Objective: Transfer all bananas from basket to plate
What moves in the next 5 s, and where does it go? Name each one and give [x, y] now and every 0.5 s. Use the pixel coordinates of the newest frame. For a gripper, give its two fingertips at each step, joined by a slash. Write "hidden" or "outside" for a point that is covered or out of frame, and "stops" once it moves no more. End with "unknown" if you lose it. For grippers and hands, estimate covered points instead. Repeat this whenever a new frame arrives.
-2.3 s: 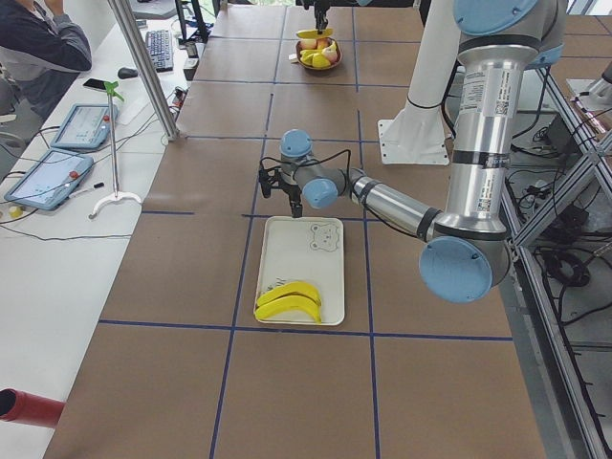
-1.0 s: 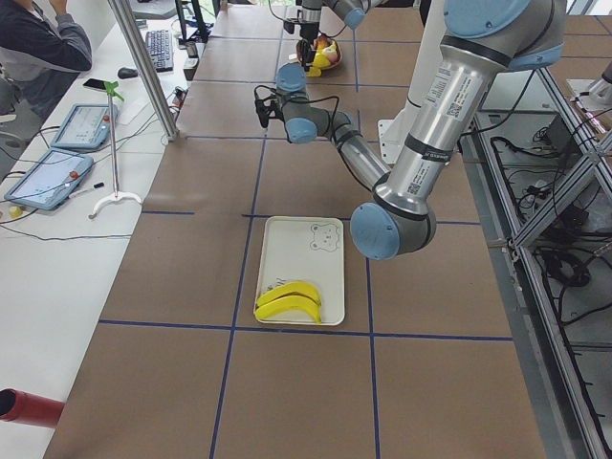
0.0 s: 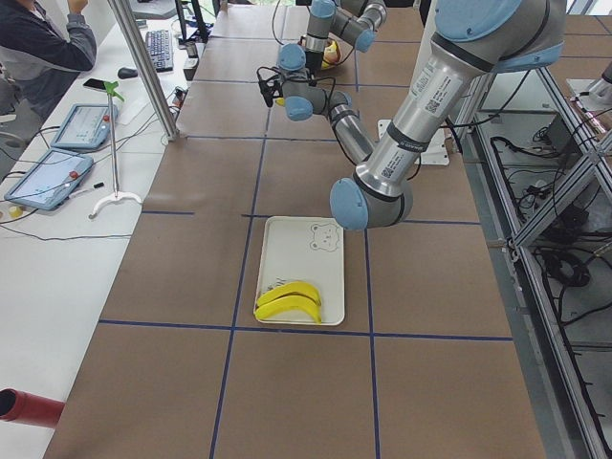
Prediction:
dark yellow banana: [295, 101] [298, 102] [300, 103] [302, 105] [301, 107] [301, 110] [295, 131] [286, 163] [279, 193] [285, 206] [291, 220]
robot's left gripper: [294, 117]/[286, 96] [295, 116]/[287, 95] [297, 118]/[289, 98] [296, 115]/[291, 101] [297, 112]/[293, 101] [296, 114]/[292, 105] [285, 126]/[281, 117] [272, 154]/[268, 144] [274, 201]/[270, 190] [275, 220]/[272, 209] [270, 231]/[269, 220]
robot's right gripper: [305, 104]/[304, 101] [309, 107]/[307, 104] [310, 107]/[308, 104] [310, 106]/[308, 104] [311, 107]/[308, 103] [313, 103]/[307, 95] [314, 91]/[308, 85] [308, 83]/[304, 76] [303, 69]/[299, 59] [302, 56]/[297, 44] [303, 53]/[297, 41]

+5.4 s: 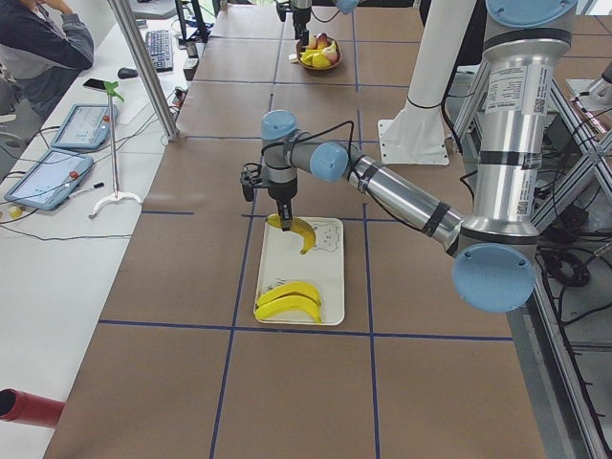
dark yellow banana: [295, 229] [301, 242] [306, 255] [308, 266] [301, 266] [293, 267] stops
robot's left gripper: [285, 231]/[283, 221] [300, 242]/[299, 234] [302, 252]/[302, 246] [296, 263]/[296, 257] [278, 269]/[284, 257] [271, 238]/[279, 222] [283, 202]/[287, 185] [289, 196]/[291, 179] stops
robot's right gripper: [303, 53]/[298, 41] [304, 52]/[298, 40] [304, 52]/[298, 41] [304, 52]/[298, 41] [303, 52]/[297, 40] [305, 47]/[300, 35] [317, 32]/[311, 20] [323, 34]/[315, 24] [332, 42]/[322, 35] [337, 44]/[326, 38] [338, 48]/[328, 44]

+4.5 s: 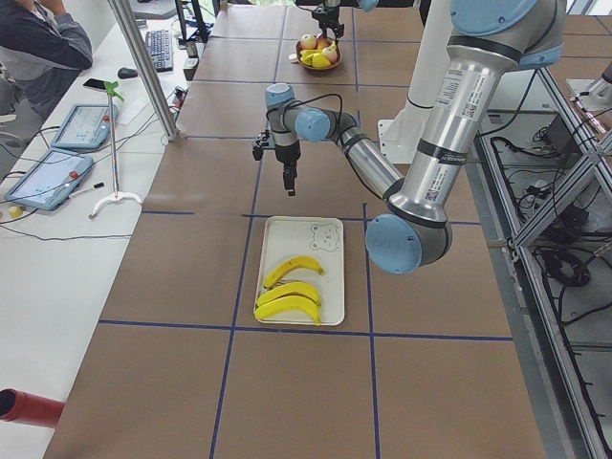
bright yellow banana: [315, 53] [315, 53] [315, 53] [315, 53] [315, 53] [315, 53] [314, 46] [310, 41] [301, 42] [294, 46] [292, 59]
robot's left gripper: [292, 196]/[294, 179] [293, 196]/[295, 179] [293, 196]/[295, 179] [293, 196]/[295, 179] [293, 196]/[295, 179] [293, 196]/[295, 179] [293, 196]/[295, 179] [293, 196]/[295, 179] [291, 184]/[294, 166] [295, 160]/[296, 140] [294, 142]/[294, 121]
robot's right gripper: [337, 44]/[326, 39] [338, 48]/[328, 44] [336, 52]/[327, 48] [337, 53]/[328, 49] [336, 54]/[328, 51] [335, 54]/[329, 52] [332, 49]/[327, 47] [328, 41]/[323, 39] [318, 44]/[314, 41] [308, 50]/[304, 48] [308, 64]/[305, 62]

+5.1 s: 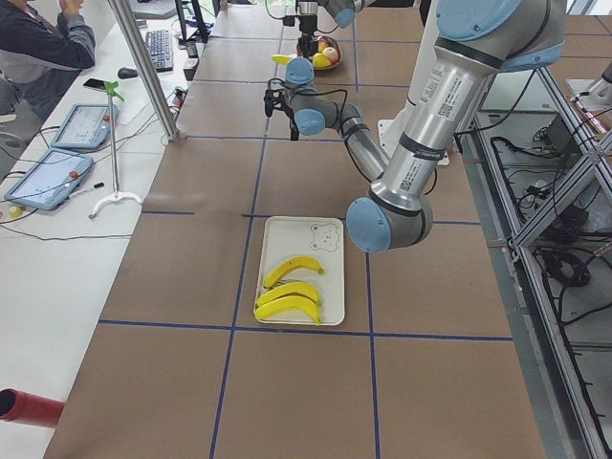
bright yellow banana: [292, 60] hidden hidden hidden hidden [308, 97] [306, 102] [303, 106] [299, 119] [295, 135] [292, 153]
robot's left gripper: [294, 140]/[294, 118] [292, 125]/[292, 102] [289, 113]/[287, 90] [294, 108]/[291, 86] [301, 108]/[298, 87] [304, 105]/[301, 87] [302, 100]/[301, 91] [300, 107]/[298, 98] [294, 128]/[292, 120] [284, 150]/[282, 142] [289, 163]/[288, 156]
robot's right gripper: [309, 66]/[306, 65] [317, 87]/[312, 87] [322, 101]/[317, 101] [323, 104]/[318, 104] [324, 103]/[318, 103] [325, 102]/[320, 103] [325, 100]/[319, 101] [326, 94]/[316, 97] [322, 85]/[314, 87] [311, 75]/[306, 74] [306, 69]/[304, 66]

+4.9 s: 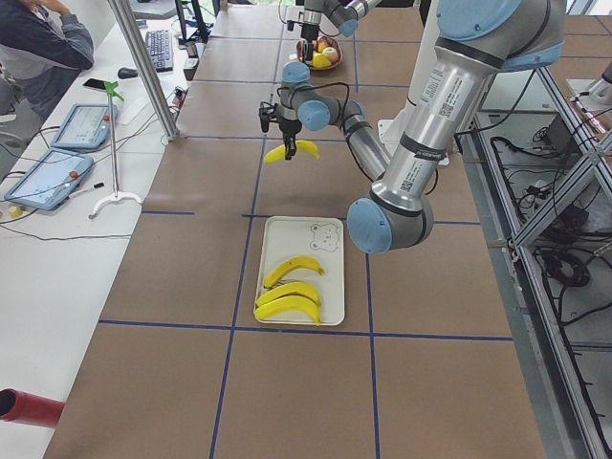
bright yellow banana: [292, 149] [293, 177] [292, 207] [287, 234] [297, 239] [296, 247] [296, 254] [295, 255] [295, 255] [295, 255] hidden
robot's left gripper: [288, 161]/[287, 153] [289, 185]/[290, 178] [284, 221]/[286, 216] [279, 245]/[281, 241] [291, 249]/[292, 245] [288, 252]/[290, 248] [284, 251]/[289, 244] [273, 241]/[284, 230] [265, 258]/[278, 236] [280, 299]/[290, 269] [296, 320]/[304, 288]
robot's right gripper: [306, 70]/[304, 67] [306, 61]/[302, 54] [311, 44]/[305, 34] [312, 42]/[305, 32] [312, 42]/[305, 32] [312, 42]/[305, 32] [311, 42]/[305, 32] [311, 40]/[304, 31] [309, 29]/[302, 21] [311, 13]/[305, 6] [318, 7]/outside

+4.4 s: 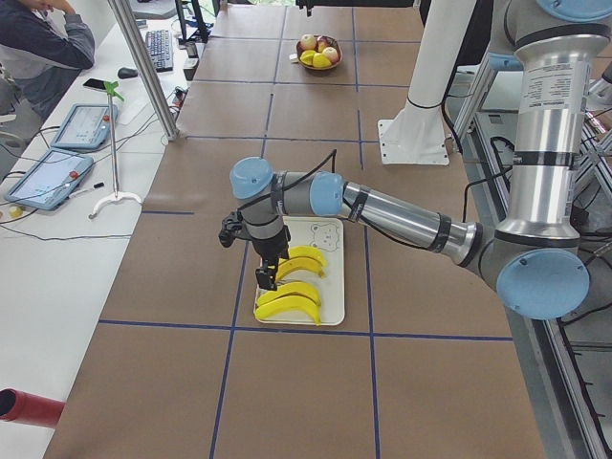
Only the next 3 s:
robot's left gripper: [274, 289]/[285, 260] [294, 317]/[302, 285] [296, 328]/[304, 295] [291, 329]/[299, 297] stops
robot's right gripper: [309, 17]/[302, 10] [318, 7]/[313, 0] stops

